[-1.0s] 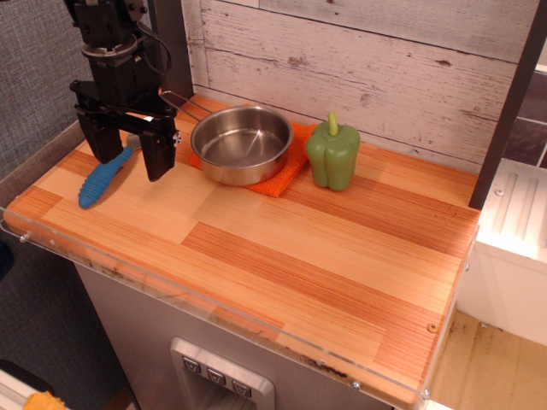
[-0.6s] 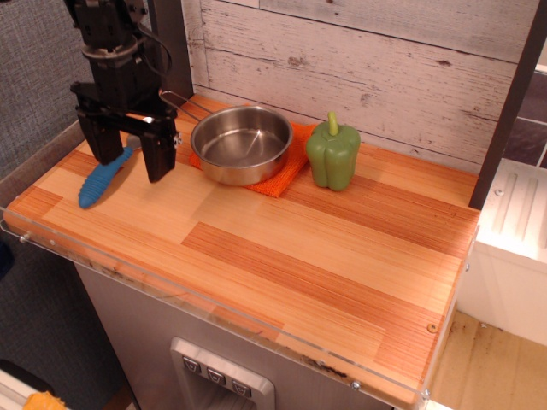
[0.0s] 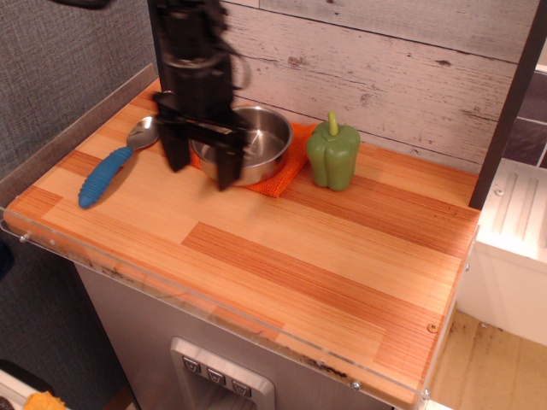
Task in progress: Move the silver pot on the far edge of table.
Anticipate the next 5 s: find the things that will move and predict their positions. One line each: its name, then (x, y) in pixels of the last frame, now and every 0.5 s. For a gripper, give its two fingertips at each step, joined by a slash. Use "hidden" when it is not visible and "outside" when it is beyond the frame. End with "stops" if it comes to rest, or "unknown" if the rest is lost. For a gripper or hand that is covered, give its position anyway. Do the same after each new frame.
silver pot: (241, 144) (255, 137) (253, 139) (248, 138) (244, 136) (212, 131) (180, 126) (207, 178) (268, 254) (263, 254) (257, 249)
black robot gripper: (179, 167)/(227, 186) (226, 165)/(274, 186) (237, 155)/(281, 179) (241, 158)/(273, 177) (244, 160)/(266, 176) (224, 149)/(239, 161) (203, 138)/(213, 145) (224, 200)/(232, 213) (276, 290)/(282, 311) (254, 273)/(268, 299) (175, 188)/(216, 207)

